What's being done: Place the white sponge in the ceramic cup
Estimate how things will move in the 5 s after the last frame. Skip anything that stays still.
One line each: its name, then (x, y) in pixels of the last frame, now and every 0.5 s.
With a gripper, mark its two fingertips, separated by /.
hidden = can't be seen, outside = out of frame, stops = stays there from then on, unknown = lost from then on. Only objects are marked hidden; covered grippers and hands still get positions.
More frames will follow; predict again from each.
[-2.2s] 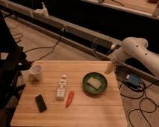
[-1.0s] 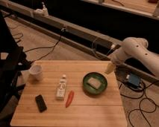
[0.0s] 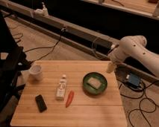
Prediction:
white sponge: (94, 83) (94, 83) (94, 83) (94, 83) (94, 83) (94, 83) (94, 83) (95, 83) (95, 80) (92, 75) (85, 69)
robot's right gripper: (108, 71)/(110, 56) (100, 83)/(99, 68) (95, 87)/(94, 72) (95, 88)/(94, 74) (96, 88)/(96, 75) (95, 88)/(95, 75) (93, 88)/(94, 76) (91, 87)/(91, 79) (90, 82)/(91, 81) (88, 73)/(88, 73) (76, 60)/(76, 59)

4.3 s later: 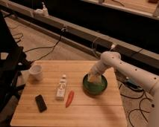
white sponge: (95, 78) (88, 71) (81, 65) (72, 60) (58, 57) (45, 55) (41, 56) (38, 58) (35, 61) (31, 63) (33, 64)
robot's right gripper: (90, 78)/(90, 77) (82, 64)/(82, 64) (73, 58)/(73, 57) (72, 58)/(72, 57) (54, 55)/(55, 54) (39, 53)/(40, 52) (39, 53)/(39, 52) (35, 56)/(36, 55) (30, 61)/(30, 60) (27, 62)/(28, 61) (29, 61)/(30, 59)

